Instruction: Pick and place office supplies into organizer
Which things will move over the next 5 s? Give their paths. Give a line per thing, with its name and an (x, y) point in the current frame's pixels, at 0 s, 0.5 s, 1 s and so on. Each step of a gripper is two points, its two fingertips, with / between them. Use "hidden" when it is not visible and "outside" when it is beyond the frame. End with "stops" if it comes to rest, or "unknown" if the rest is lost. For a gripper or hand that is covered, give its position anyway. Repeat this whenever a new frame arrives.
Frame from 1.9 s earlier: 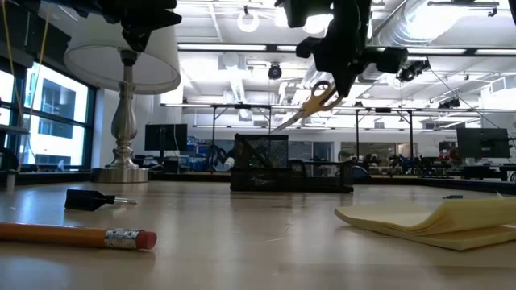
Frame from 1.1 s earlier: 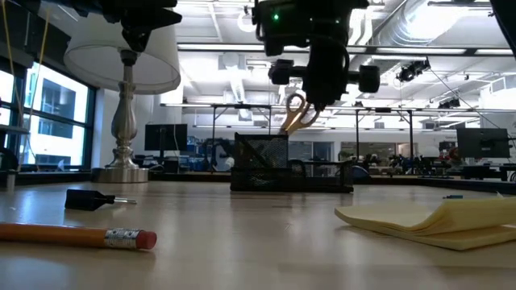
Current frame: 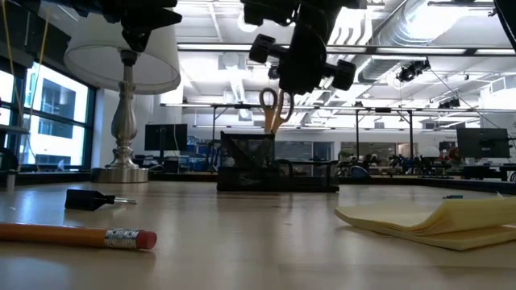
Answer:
yellow-handled scissors: (273, 126) (234, 136) stops
robot's left gripper: (181, 18)/(178, 6) (181, 18)/(178, 7) (181, 18)/(178, 6) (178, 16)/(173, 2) outside (122, 52)/(73, 25) (66, 135)/outside (104, 95)/(63, 74) (119, 172)/(82, 167) (113, 203)/(80, 211) (117, 226)/(89, 242)
robot's right gripper: (294, 92)/(291, 91) (295, 81)/(294, 80) (304, 56)/(303, 58) (380, 105)/(379, 105) (374, 99)/(374, 100) (369, 76)/(367, 79) (357, 73)/(355, 77) (356, 40)/(352, 45) (348, 10)/(343, 15) (349, 30)/(344, 34) (348, 30)/(344, 34)

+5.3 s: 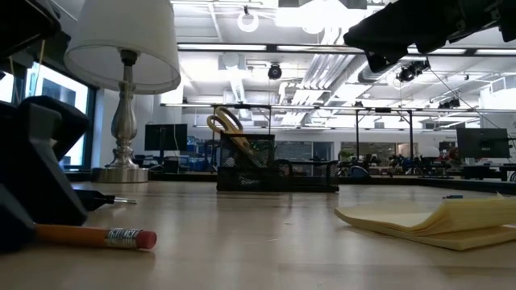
orange pencil with eraser: (77, 235) (77, 235) (82, 234) (86, 232) (90, 233) (94, 182) (65, 60) hidden hidden hidden hidden
robot's left gripper: (122, 239)/(96, 257) (138, 258)/(117, 279) (127, 271)/(125, 273) (131, 263)/(130, 264) (145, 267)/(143, 270) (148, 239)/(148, 240) (189, 49)/(189, 48) outside outside outside outside
robot's right gripper: (349, 34)/(345, 38) (349, 35)/(346, 38) (348, 36)/(347, 37) (348, 36)/(347, 37) (348, 35)/(347, 37) (347, 36)/(346, 37) outside outside outside outside outside

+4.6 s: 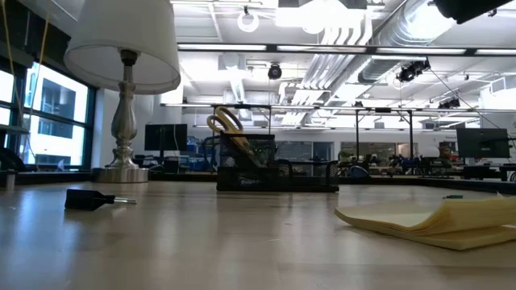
orange pencil with eraser: hidden hidden hidden (171, 26) (216, 54) (257, 102) (264, 127) (264, 135) (258, 138) (252, 138) (252, 138)
robot's right gripper: outside outside outside outside outside (262, 69)/(262, 69) (267, 93)/(267, 94) (259, 106)/(262, 109) (252, 86)/(257, 92) (278, 66)/(278, 72) (352, 97)/(350, 107)

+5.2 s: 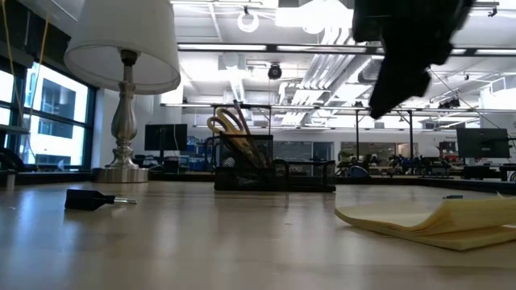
orange pencil with eraser: hidden hidden hidden hidden hidden hidden (456, 168) (395, 106) (334, 123) (318, 167) (314, 175)
robot's right gripper: (371, 107)/(371, 116) (437, 148)/(440, 156) (511, 182)/(514, 187) outside outside outside (498, 213)/(498, 213) (373, 85)/(374, 86) (292, 52)/(292, 52) (293, 98)/(294, 98) (304, 134)/(310, 136)

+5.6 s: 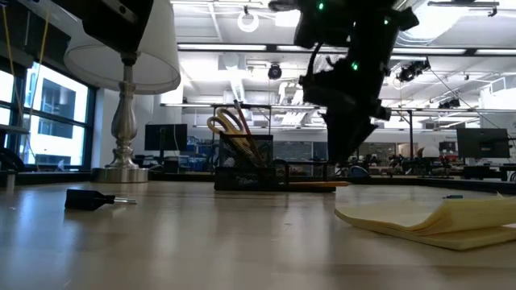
orange pencil with eraser: (308, 184) (307, 184) (306, 184) (310, 175) (333, 114) (338, 32) hidden hidden hidden (284, 16) (265, 49)
robot's left gripper: outside outside outside outside outside outside outside outside outside outside (253, 6)/(253, 5)
robot's right gripper: (332, 163)/(338, 162) (327, 178)/(338, 174) (333, 191)/(339, 187) (350, 189)/(351, 188) (355, 128)/(356, 128) (355, 38)/(356, 38) outside outside (292, 14)/(293, 15) (296, 23)/(297, 25) (308, 43)/(314, 53)

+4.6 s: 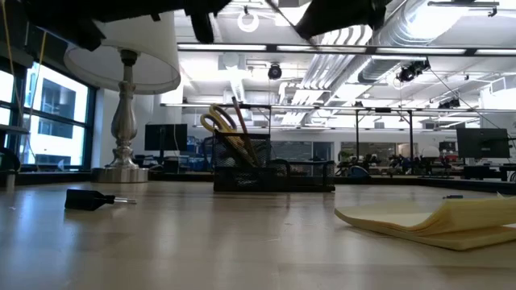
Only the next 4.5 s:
orange pencil with eraser: (284, 16) (260, 57) (246, 93) (242, 107) (240, 122) (238, 128) (235, 131) (232, 135) (235, 137) (238, 140)
robot's left gripper: outside (247, 14)/(247, 14) (247, 58)/(247, 58) (244, 82)/(245, 82) (241, 99)/(247, 98) (231, 86)/(238, 85) (226, 87)/(231, 86) (211, 106)/(215, 107) (214, 74)/(215, 74) (213, 29)/(213, 27)
robot's right gripper: (298, 27)/(300, 30) (310, 42)/(316, 55) (308, 58)/(315, 71) (299, 66)/(308, 78) (298, 68)/(306, 79) (299, 69)/(307, 80) (299, 68)/(306, 80) (297, 69)/(305, 79) (296, 75)/(304, 79) (300, 93)/(302, 90)

